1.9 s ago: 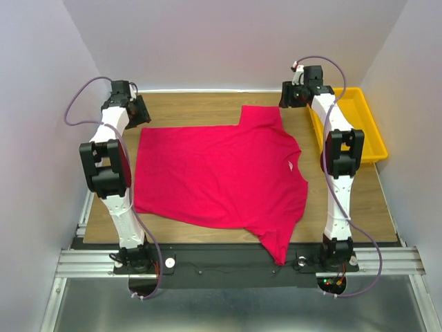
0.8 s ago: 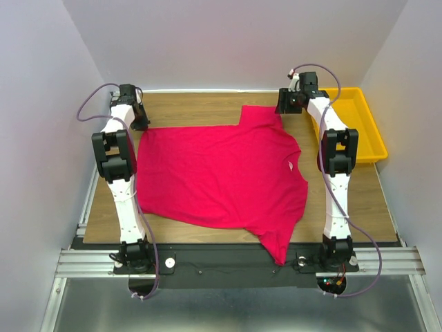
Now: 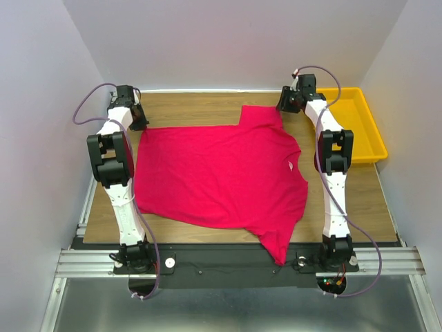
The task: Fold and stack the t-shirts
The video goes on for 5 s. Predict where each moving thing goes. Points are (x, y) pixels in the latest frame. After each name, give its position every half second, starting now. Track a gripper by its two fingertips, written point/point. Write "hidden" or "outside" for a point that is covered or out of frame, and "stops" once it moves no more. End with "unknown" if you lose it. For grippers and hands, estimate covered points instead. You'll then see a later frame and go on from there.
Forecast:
red t-shirt: (227, 177) (227, 177) (227, 177) (226, 174) (233, 150) (245, 104) (249, 106) (244, 139) (237, 152) (230, 161) (222, 169)
robot's left gripper: (145, 128)/(145, 128) (145, 128)/(145, 128) (146, 128)/(146, 128) (145, 128)/(145, 128) (137, 96)/(137, 96) (129, 76)/(129, 76) (73, 63)/(73, 63) (106, 91)/(106, 91) (142, 118)/(142, 118) (145, 108)/(145, 108) (148, 112)/(148, 112)
robot's right gripper: (277, 109)/(284, 110) (275, 108)/(281, 109) (275, 107)/(277, 108) (275, 108)/(275, 108) (292, 67)/(292, 67) (321, 15)/(321, 15) outside (364, 0)/(364, 0) (276, 81)/(276, 81) (276, 78)/(276, 78) (273, 85)/(273, 85)

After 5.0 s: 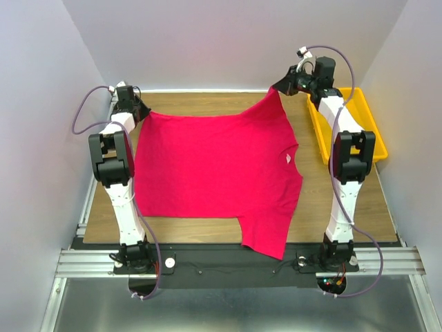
red t-shirt: (222, 169) (222, 170) (222, 171) (221, 173) (221, 174) (221, 175) (221, 177) stops
robot's left gripper: (148, 112)/(148, 112) (148, 116)/(148, 116) (144, 114)/(144, 114) (141, 116)/(141, 116) (140, 116)/(140, 116) (139, 113)/(139, 113) (139, 119)/(139, 119) (139, 122)/(139, 122) (140, 126)/(140, 126) (140, 128)/(140, 128) (135, 136)/(141, 131)
robot's right gripper: (273, 85)/(273, 85) (282, 89)/(282, 89) (281, 98)/(281, 98) (281, 106)/(281, 106) (282, 110)/(282, 110) (281, 117)/(281, 117) (282, 121)/(282, 121) (282, 125)/(282, 125) (281, 129)/(281, 129) (281, 133)/(281, 133) (281, 135)/(281, 135)

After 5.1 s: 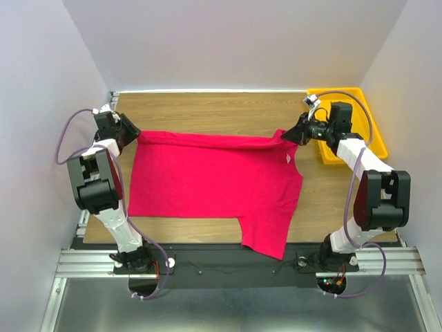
robot's left gripper: (132, 136)/(139, 131) (123, 131)/(131, 124) (133, 135)/(140, 130) (131, 133)/(139, 127) (130, 128)/(138, 123) stops
robot's right gripper: (281, 135)/(281, 135) (281, 144)/(281, 144) (281, 149)/(281, 149) (282, 153)/(282, 153) (281, 155)/(281, 155) (279, 154)/(279, 154) (275, 155)/(275, 155) (270, 159)/(270, 159) (269, 162)/(269, 162) (268, 164)/(268, 163) (278, 142)/(285, 135)

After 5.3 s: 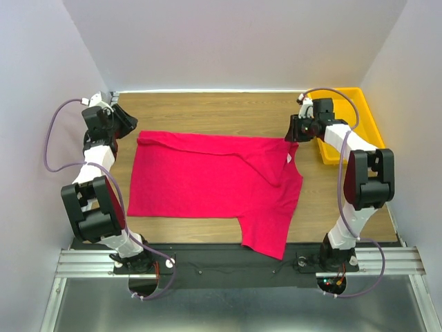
robot's left gripper: (128, 124)/(136, 119) (129, 126)/(137, 121) (129, 126)/(137, 121) (129, 127)/(137, 122) (130, 135)/(138, 129) (132, 144)/(140, 138) (135, 142)/(146, 134) (134, 152)/(144, 146) (126, 144)/(139, 136) (134, 149)/(146, 141) (134, 149)/(146, 141)
robot's right gripper: (285, 139)/(291, 138) (289, 139)/(294, 140) (291, 141)/(291, 141) (293, 143)/(297, 144) (280, 135)/(290, 132) (271, 157)/(277, 154) (271, 157)/(277, 154) (271, 157)/(277, 154) (271, 157)/(277, 154) (277, 155)/(283, 155) (285, 152)/(292, 152)

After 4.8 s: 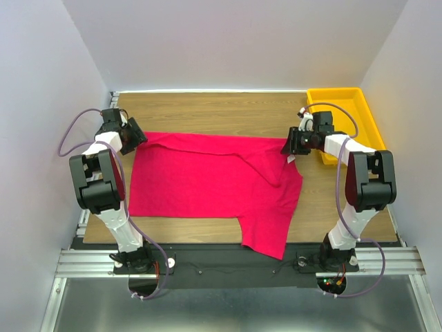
robot's left gripper: (134, 148)/(146, 140) (135, 149)/(147, 141) (136, 148)/(146, 142) (140, 146)/(142, 145) (134, 150)/(144, 143) (117, 139)/(132, 129) (120, 148)/(136, 140) stops
robot's right gripper: (282, 152)/(288, 152) (284, 151)/(290, 152) (285, 152)/(288, 153) (287, 153)/(287, 153) (286, 151)/(289, 151) (280, 152)/(287, 145) (263, 155)/(269, 152) (261, 155)/(267, 153) (263, 155)/(264, 155) (260, 159)/(260, 159) (244, 182)/(246, 180)

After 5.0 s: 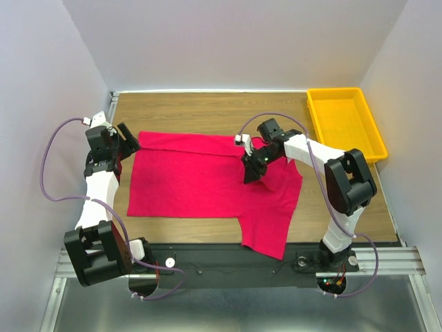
robot's left gripper: (121, 149)/(137, 141) (122, 149)/(138, 141) (124, 149)/(140, 141) (124, 149)/(140, 141) (124, 149)/(140, 141) (124, 149)/(140, 141) (124, 149)/(140, 141) (127, 150)/(142, 142) (131, 144)/(144, 136) (132, 143)/(144, 134) (132, 136)/(144, 128)
robot's right gripper: (244, 183)/(245, 180) (248, 174)/(250, 169) (239, 184)/(243, 178) (239, 182)/(243, 177) (240, 179)/(240, 179) (232, 177)/(234, 175) (237, 171)/(240, 167) (295, 133)/(302, 131) (288, 137)/(295, 136) (290, 142)/(294, 141) (293, 141)/(293, 141)

